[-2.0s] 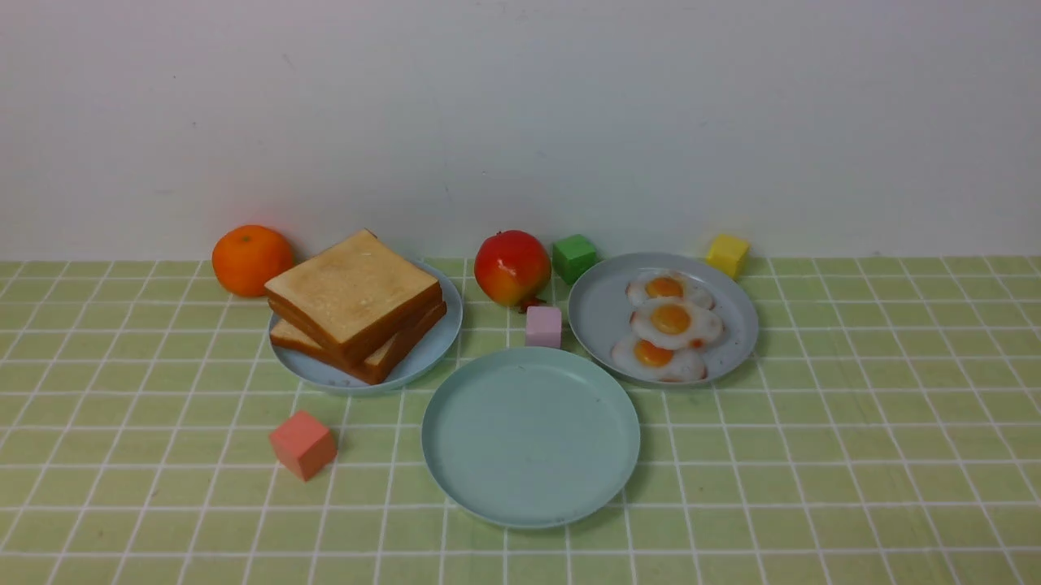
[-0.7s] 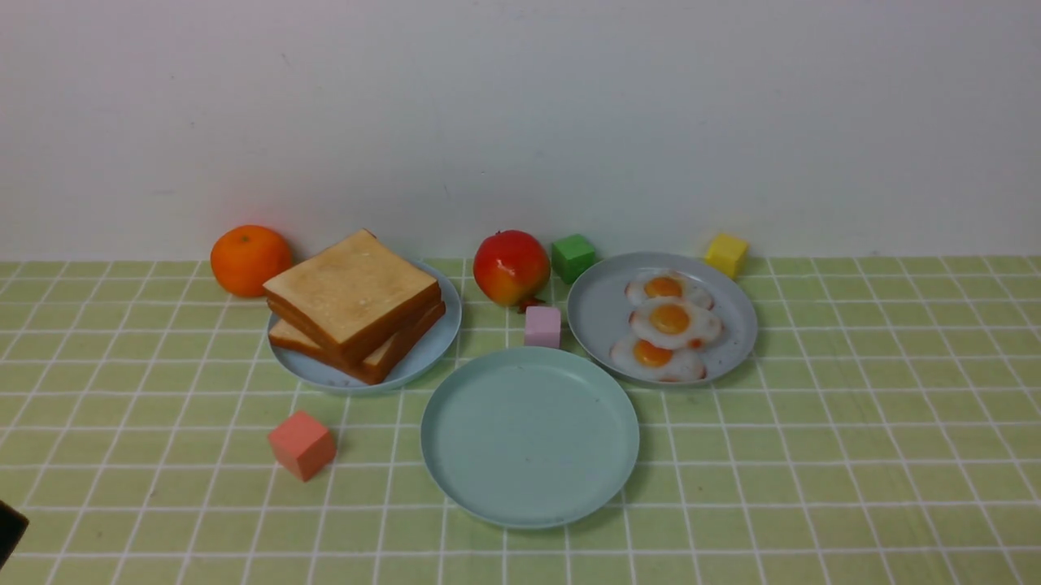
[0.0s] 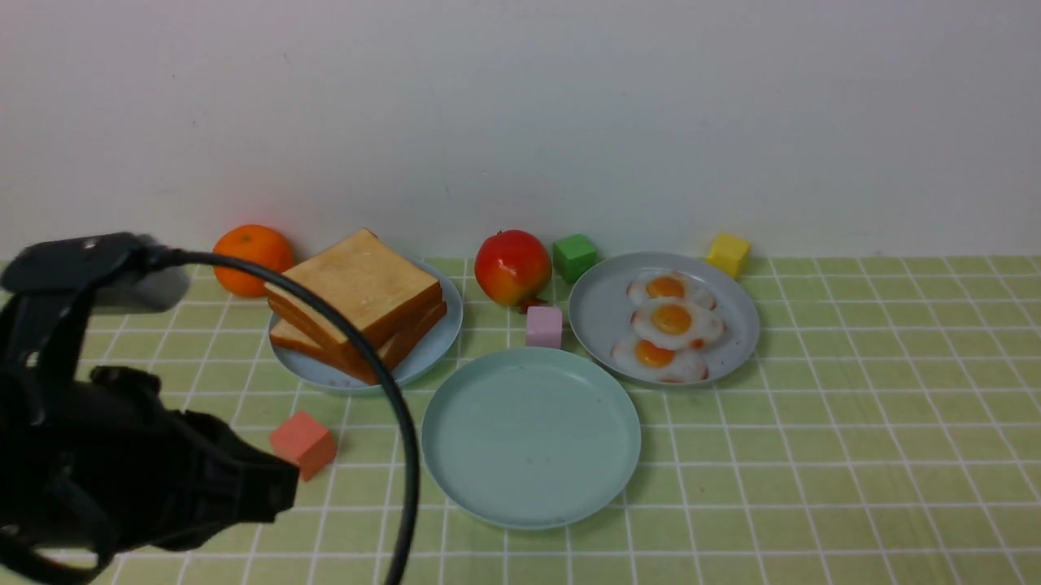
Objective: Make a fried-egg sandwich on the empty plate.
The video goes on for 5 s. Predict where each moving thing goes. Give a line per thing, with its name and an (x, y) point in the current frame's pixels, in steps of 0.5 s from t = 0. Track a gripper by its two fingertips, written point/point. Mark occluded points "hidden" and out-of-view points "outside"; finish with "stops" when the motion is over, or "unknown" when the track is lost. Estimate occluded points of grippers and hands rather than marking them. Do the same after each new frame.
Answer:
toast slice: (353, 292) (353, 292) (353, 292) (353, 292) (353, 292) (474, 354) (542, 402) (537, 428) (537, 442) stops
robot's left gripper: (282, 487)/(282, 487) (355, 337)/(355, 337) (359, 282)/(380, 292) (367, 306)/(402, 334) (380, 317)/(382, 319) (444, 281)/(446, 283) (564, 421)/(566, 424) (550, 428)/(572, 460) (584, 267)/(591, 272) (298, 448)/(298, 448) (197, 480)/(197, 480)
robot's right gripper: outside outside outside outside outside outside outside outside (940, 427)/(960, 425) (764, 333)/(799, 341) (718, 299)/(757, 319)

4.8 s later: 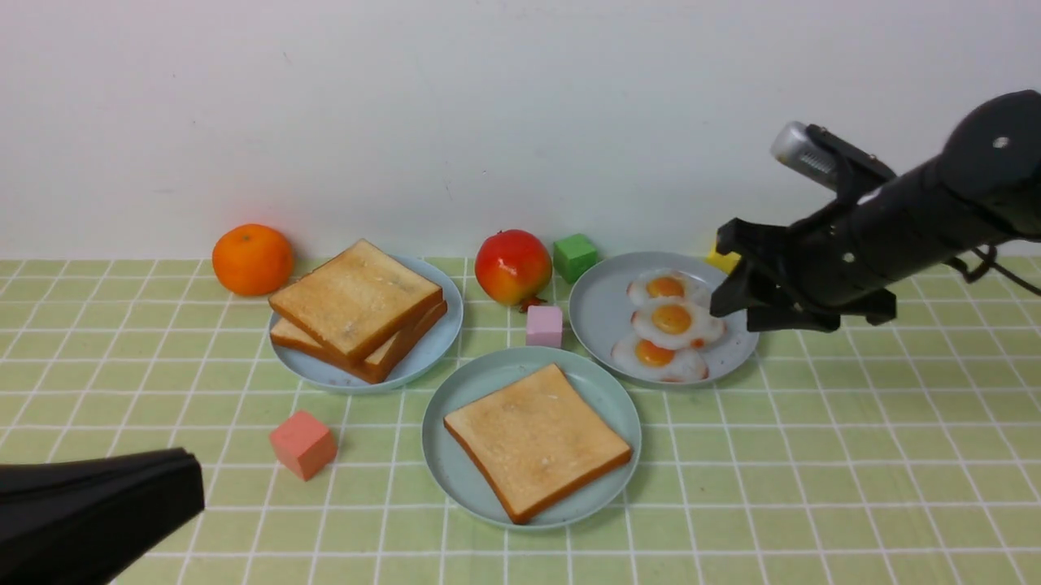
fried egg: (677, 323) (677, 323) (677, 323) (677, 323) (677, 323) (675, 323) (672, 322) (669, 322) (612, 360) (555, 398) (533, 420)
robot's left gripper: (197, 478)/(197, 478) (197, 478)/(197, 478) (198, 479)/(198, 479) (198, 479)/(198, 479) (198, 479)/(198, 479) (198, 479)/(198, 479) (202, 484)/(202, 484) (202, 484)/(202, 484) (202, 486)/(202, 486) (191, 512)/(191, 513) (186, 511)/(188, 513)
robot's right gripper: (712, 304)/(746, 318) (707, 315)/(750, 338) (689, 304)/(730, 328) (685, 316)/(724, 341) (686, 308)/(724, 332) (686, 302)/(724, 327) (682, 308)/(720, 333) (687, 313)/(711, 329) (692, 267)/(698, 271) (578, 348)/(584, 351) (544, 376)/(551, 379)

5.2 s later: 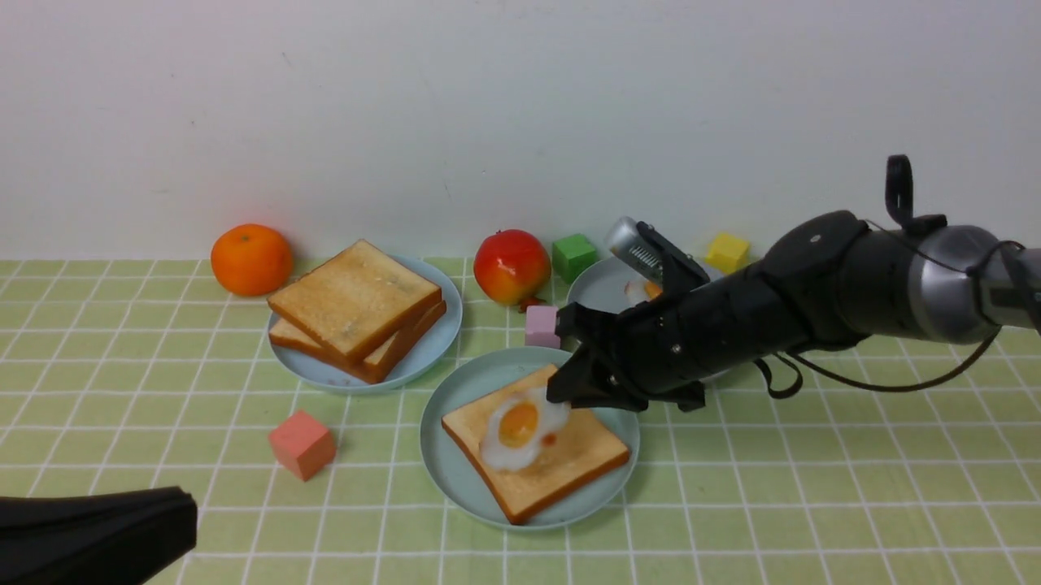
toast slice: (356, 304) (356, 304) (356, 304) (356, 304) (356, 303) (356, 301) (368, 268) (519, 375) (537, 413) (539, 426) (540, 431)
robot's left gripper: (186, 514)/(188, 516) (196, 567)/(199, 570) (364, 431)/(364, 431) (367, 309)/(369, 310) (347, 294)/(383, 321) (352, 321)/(379, 345) (355, 298)/(365, 307) (529, 413)/(537, 425) (537, 439)/(545, 450) (540, 443)/(565, 476) (541, 265)/(548, 270)
robot's right gripper: (547, 392)/(557, 397) (651, 324)/(686, 338) (925, 328)/(926, 328) outside outside outside outside outside outside outside outside

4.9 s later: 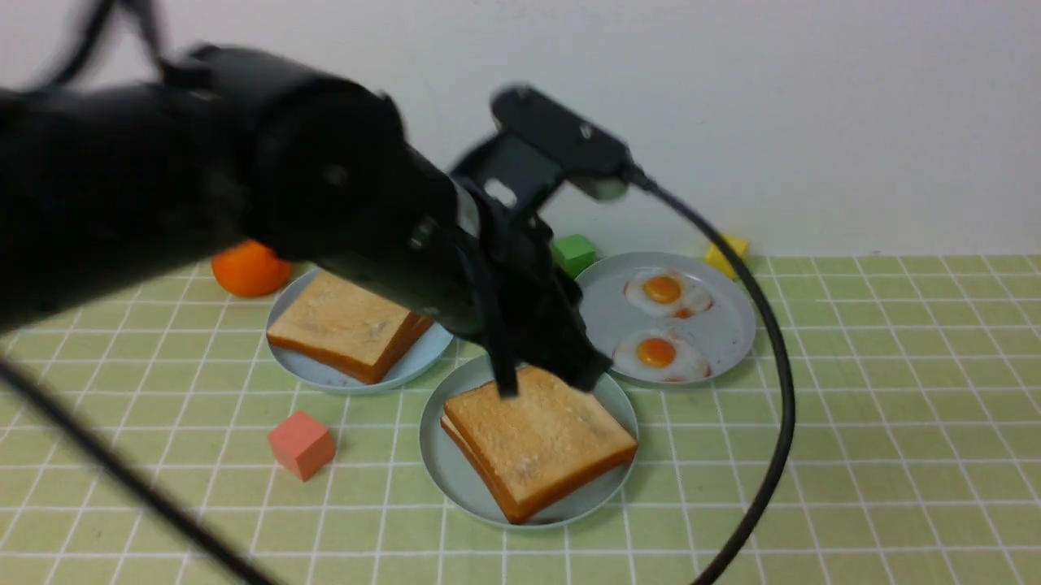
robot's left gripper: (552, 315)/(571, 331) (257, 413)/(257, 413) (166, 561)/(166, 561) outside outside outside outside (179, 583)/(180, 583) outside outside outside

